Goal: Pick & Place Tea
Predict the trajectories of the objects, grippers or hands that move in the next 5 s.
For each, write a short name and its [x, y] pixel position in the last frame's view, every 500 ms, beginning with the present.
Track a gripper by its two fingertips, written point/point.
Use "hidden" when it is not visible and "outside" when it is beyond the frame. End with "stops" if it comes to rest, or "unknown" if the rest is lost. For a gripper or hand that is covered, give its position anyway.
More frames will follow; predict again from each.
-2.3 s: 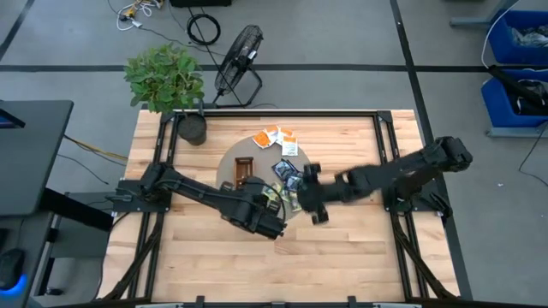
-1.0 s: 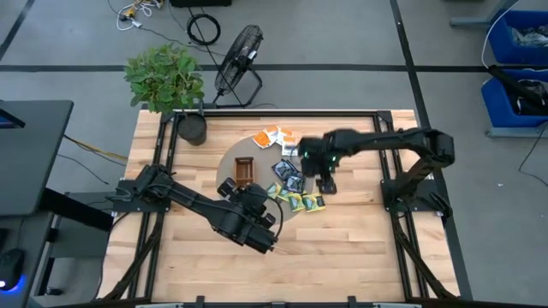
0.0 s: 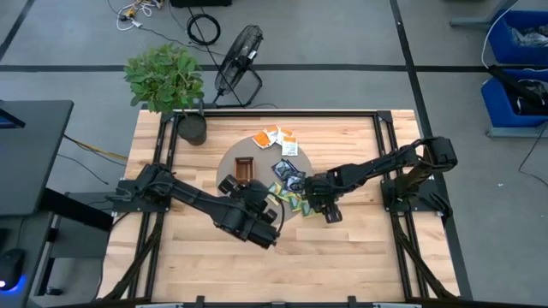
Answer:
yellow-green tea packet: [295, 202] [296, 201] [300, 192] [306, 181] [296, 164] [290, 149] [297, 153] [298, 156] [298, 160] [297, 160] [297, 167]
robot's left gripper: [251, 184]/[259, 191] [251, 184]/[259, 191] [251, 185]/[259, 192] [251, 185]/[259, 192] [253, 177]/[261, 184] [259, 163]/[269, 170] [261, 152]/[271, 158] [286, 177]/[290, 184] [290, 167]/[296, 172] [291, 157]/[298, 162] [294, 160]/[294, 160]
robot's right gripper: [321, 211]/[318, 200] [320, 208]/[319, 205] [321, 201]/[321, 200] [316, 177]/[316, 177] [304, 159]/[304, 159] [297, 150]/[297, 150] [299, 155]/[299, 155] [298, 158]/[298, 158] stops

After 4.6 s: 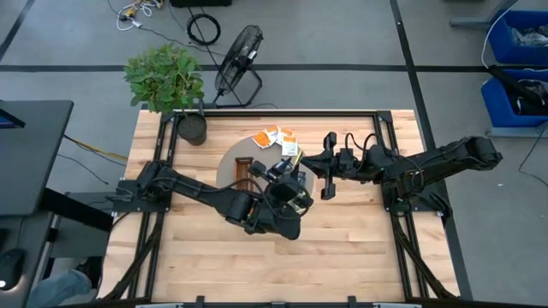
yellow-green tea packet: [297, 160] [297, 168] [296, 176] [291, 177] [283, 175] [283, 175] [283, 175] hidden [290, 159] [302, 153] [306, 148]
robot's left gripper: [291, 157]/[297, 162] [294, 160]/[295, 161] [290, 172]/[290, 172] [279, 183]/[279, 183] [269, 183]/[269, 183] [268, 184]/[268, 184] [265, 186]/[265, 186] [265, 182]/[265, 182] [264, 181]/[266, 185] [258, 158]/[262, 163] [266, 155]/[269, 160]
robot's right gripper: [298, 160]/[298, 160] [298, 161]/[298, 161] [304, 165]/[305, 157] [311, 168]/[312, 157] [308, 178]/[307, 166] [284, 182]/[282, 167] [277, 181]/[275, 170] [277, 177]/[276, 176] [293, 159]/[293, 159] [312, 150]/[312, 149] [315, 149]/[315, 149]

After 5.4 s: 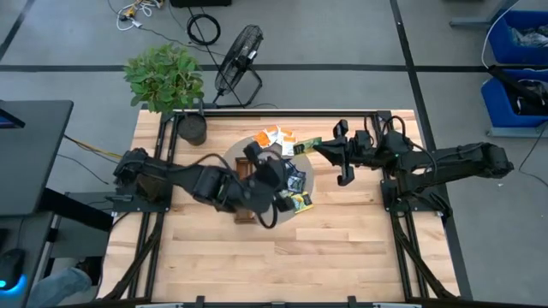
robot's left gripper: [291, 158]/[295, 164] [296, 149]/[300, 154] [298, 150]/[299, 151] [285, 159]/[285, 159] [249, 174]/[249, 174] [240, 178]/[240, 178] [246, 186]/[246, 186] [244, 187]/[244, 187] stops
robot's right gripper: [313, 146]/[313, 145] [314, 147]/[314, 147] [314, 148]/[314, 148] [311, 155]/[311, 149] [306, 168]/[306, 160] [306, 169]/[306, 162] [307, 171]/[306, 164] stops

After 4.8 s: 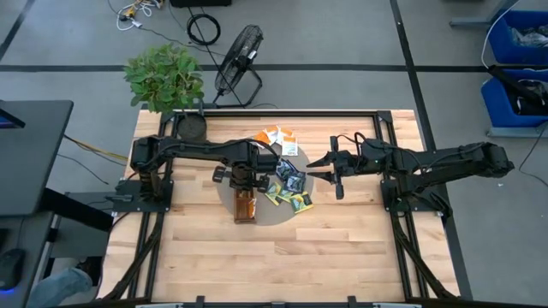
robot's left gripper: [242, 190]/[242, 190] [240, 187]/[243, 188] [238, 183]/[244, 185] [243, 157]/[248, 161] [247, 173]/[251, 178] [246, 179]/[251, 185] stops
robot's right gripper: [307, 174]/[306, 167] [307, 174]/[306, 167] [307, 171]/[307, 164] [310, 157]/[311, 150] [300, 156]/[302, 145] [299, 154]/[299, 143] [289, 152]/[289, 141] [288, 151]/[288, 143] [289, 147]/[289, 147] [292, 144]/[292, 144] [294, 153]/[292, 140]

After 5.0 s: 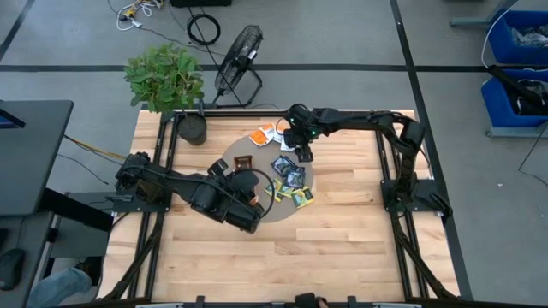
robot's right gripper: [294, 153]/[292, 140] [295, 154]/[292, 141] [294, 157]/[292, 145] [294, 153]/[294, 152] [294, 150]/[294, 150] [289, 146]/[289, 144] [288, 147]/[290, 130] [288, 150]/[290, 135] [290, 146]/[291, 141] [292, 144]/[292, 144] [295, 143]/[295, 143]

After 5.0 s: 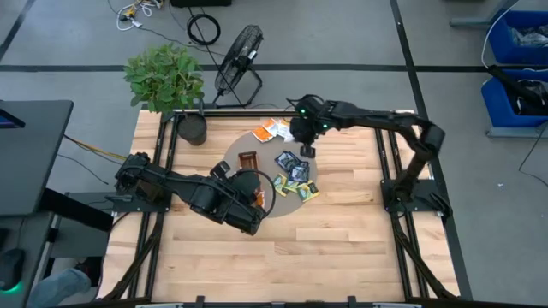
orange and white tea packet: hidden hidden hidden hidden [294, 185] [283, 185] [266, 187] [271, 198] [271, 201] [270, 192] [269, 183]
robot's left gripper: [249, 181]/[254, 187] [272, 191]/[272, 198] [286, 187]/[285, 195] [290, 187]/[290, 195] [290, 193]/[290, 194] [277, 186]/[277, 186] [260, 192]/[260, 192] [269, 200]/[269, 200] [266, 206]/[266, 206] [266, 199]/[266, 199] [257, 179]/[257, 179]
robot's right gripper: [295, 143]/[295, 143] [298, 177]/[298, 177] [300, 194]/[300, 194] [297, 192]/[297, 192] [297, 192]/[297, 192] [305, 192]/[299, 183] [311, 187]/[306, 176] [316, 205]/[312, 196] [327, 217]/[323, 207] [332, 224]/[326, 214] [322, 214]/[317, 204]

